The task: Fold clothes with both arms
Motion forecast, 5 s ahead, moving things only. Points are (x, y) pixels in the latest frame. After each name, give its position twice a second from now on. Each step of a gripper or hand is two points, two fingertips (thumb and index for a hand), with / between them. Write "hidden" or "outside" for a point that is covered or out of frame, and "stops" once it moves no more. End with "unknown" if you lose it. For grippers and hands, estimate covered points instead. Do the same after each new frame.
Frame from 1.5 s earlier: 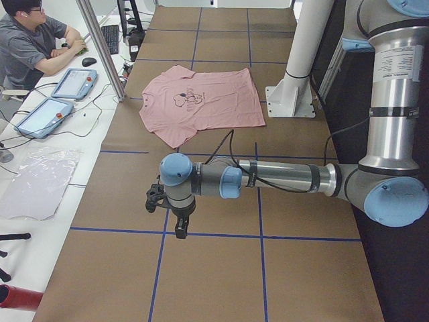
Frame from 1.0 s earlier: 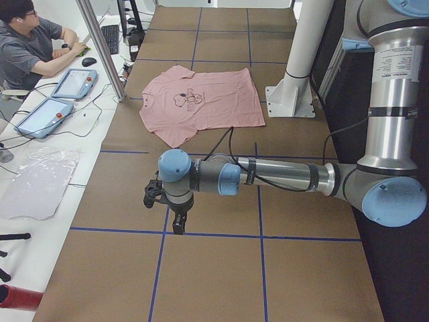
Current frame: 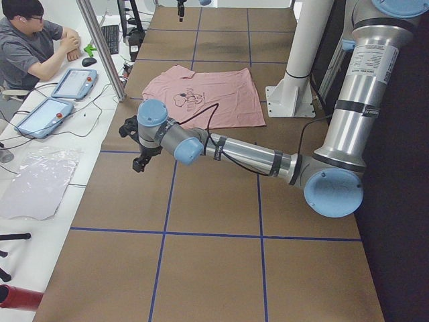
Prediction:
robot's left gripper: (142, 169)/(158, 154) (137, 165)/(150, 150) stops
robot's right gripper: (180, 22)/(179, 16) (175, 50)/(174, 44) (176, 61)/(175, 54) (176, 65)/(175, 58) (176, 66)/(176, 59) (176, 67)/(176, 61) (176, 67)/(176, 63) (175, 65)/(175, 65) (174, 65)/(174, 65) (173, 76)/(173, 76) (168, 86)/(168, 84)

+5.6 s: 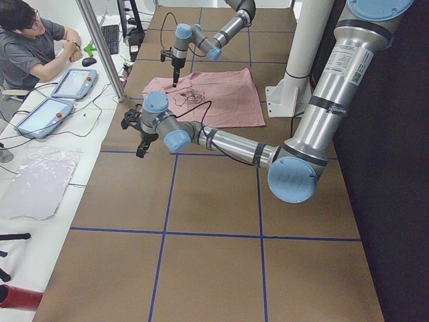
robot's left gripper: (142, 156)/(151, 140) (161, 144)/(164, 130) (175, 149)/(175, 135) (176, 152)/(176, 139) (176, 150)/(175, 141) (174, 142)/(174, 142) (173, 125)/(173, 125) (170, 110)/(170, 110) (169, 105)/(169, 105) (171, 106)/(170, 101) (182, 107)/(180, 94)
robot's right gripper: (174, 87)/(175, 79) (183, 66)/(185, 57) (184, 55)/(186, 47) (184, 55)/(186, 47) (184, 55)/(186, 47) (184, 55)/(186, 47) (185, 55)/(186, 48) (185, 55)/(187, 48) (185, 56)/(187, 48) (186, 57)/(187, 50) (190, 59)/(192, 51)

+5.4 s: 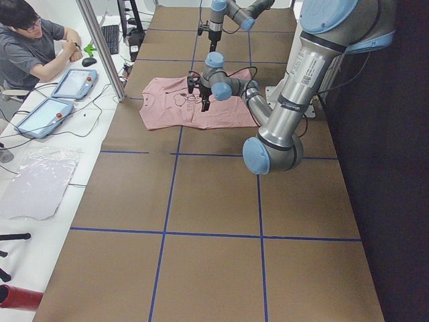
hand on the left: (73, 42)/(78, 46) (83, 54)/(88, 58) (87, 57)/(92, 61) (88, 56)/(92, 60) (86, 53)/(90, 56) (84, 49)/(87, 52) (81, 47)/(85, 48) (79, 46)/(83, 47) stops
hand on the right: (74, 54)/(71, 60) (73, 54)/(72, 60) (73, 54)/(71, 60) (73, 54)/(71, 60) (74, 50)/(74, 55) (75, 46)/(78, 50) (76, 43)/(81, 45) stops
robot's left gripper: (202, 111)/(200, 98) (216, 115)/(215, 101) (217, 115)/(216, 101) (217, 115)/(216, 101) (217, 115)/(216, 102) (217, 115)/(216, 101) (217, 115)/(216, 101) (217, 115)/(216, 101) (232, 119)/(229, 105) (255, 123)/(250, 111) (263, 126)/(257, 114)
robot's right gripper: (210, 61)/(212, 54) (235, 69)/(237, 62) (245, 70)/(245, 63) (247, 72)/(247, 65) (247, 74)/(247, 67) (247, 74)/(247, 67) (247, 72)/(247, 70) (246, 70)/(246, 70) stops

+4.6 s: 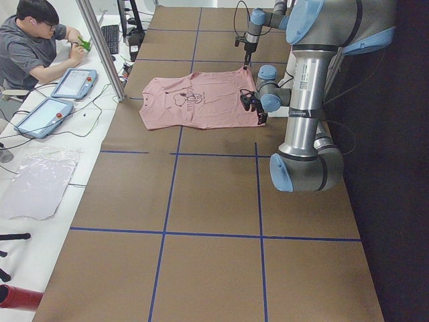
pink t-shirt: (201, 101) (201, 101) (201, 101) (201, 101) (201, 101) (202, 100) (203, 99) (206, 98) (218, 97) stops
robot's left gripper: (259, 124)/(253, 112) (263, 126)/(257, 115) (263, 128)/(257, 117) (264, 128)/(259, 119) (263, 128)/(259, 121) (262, 125)/(261, 124) (261, 120)/(261, 120) (265, 113)/(265, 113) (276, 104)/(276, 104) (277, 103)/(276, 103) (259, 100)/(259, 100)
robot's right gripper: (244, 69)/(244, 69) (244, 69)/(244, 69) (244, 69)/(244, 68) (244, 68)/(244, 68) (244, 68)/(244, 68) (243, 68)/(244, 68) (244, 66)/(244, 66) (249, 63)/(249, 63) (267, 60)/(268, 60) (271, 53)/(271, 53) (249, 55)/(249, 55)

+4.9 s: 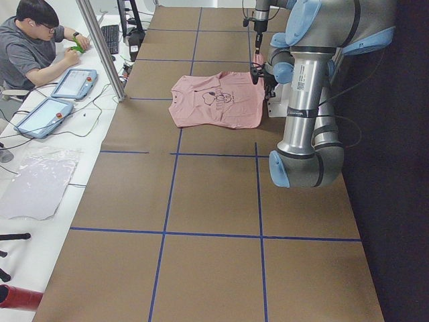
pink t-shirt: (219, 99) (212, 99) (206, 99) (201, 99) stops
robot's left gripper: (265, 100)/(265, 100) (236, 105)/(236, 104) (205, 109)/(205, 109) (188, 117)/(188, 117) (182, 126)/(182, 126) (179, 125)/(179, 125) (178, 123)/(178, 122) (179, 124)/(178, 115) (183, 118)/(182, 105) (185, 115)/(183, 102) (185, 114)/(184, 102)
robot's right gripper: (255, 54)/(255, 54) (226, 55)/(226, 55) (199, 59)/(199, 59) (180, 62)/(180, 62) (176, 66)/(176, 66) (176, 67)/(176, 67) (176, 68)/(176, 67) (179, 69)/(181, 63) (199, 63)/(201, 56) (213, 72)/(215, 65) (216, 75)/(218, 67)

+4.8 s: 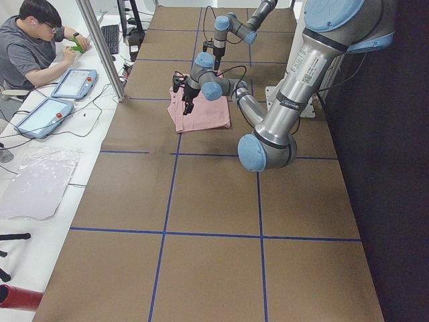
pink t-shirt: (200, 101) (200, 101) (200, 101) (201, 100) (209, 96) (222, 91) (227, 89) stops
hand on the left: (68, 48)/(73, 49) (68, 48)/(73, 49) (68, 48)/(73, 49) (68, 48)/(73, 49) (68, 48)/(73, 49) (68, 48)/(73, 49) (68, 48)/(73, 49) (68, 48)/(73, 49) (68, 48)/(73, 49) (61, 44)/(67, 44) (41, 31)/(46, 26)
robot's left gripper: (185, 115)/(184, 102) (185, 114)/(184, 102) (185, 114)/(184, 101) (185, 113)/(184, 101) (187, 110)/(186, 97) (188, 109)/(187, 96) (200, 108)/(199, 96) (228, 112)/(222, 102) (237, 119)/(230, 109) (235, 122)/(229, 113) (233, 120)/(231, 117)
robot's right gripper: (215, 74)/(217, 67) (217, 76)/(219, 68) (218, 76)/(219, 70) (220, 72)/(220, 71) (239, 67)/(239, 67) (269, 72)/(269, 71) (267, 73)/(266, 68) (245, 64)/(246, 60) (237, 61)/(239, 57) stops

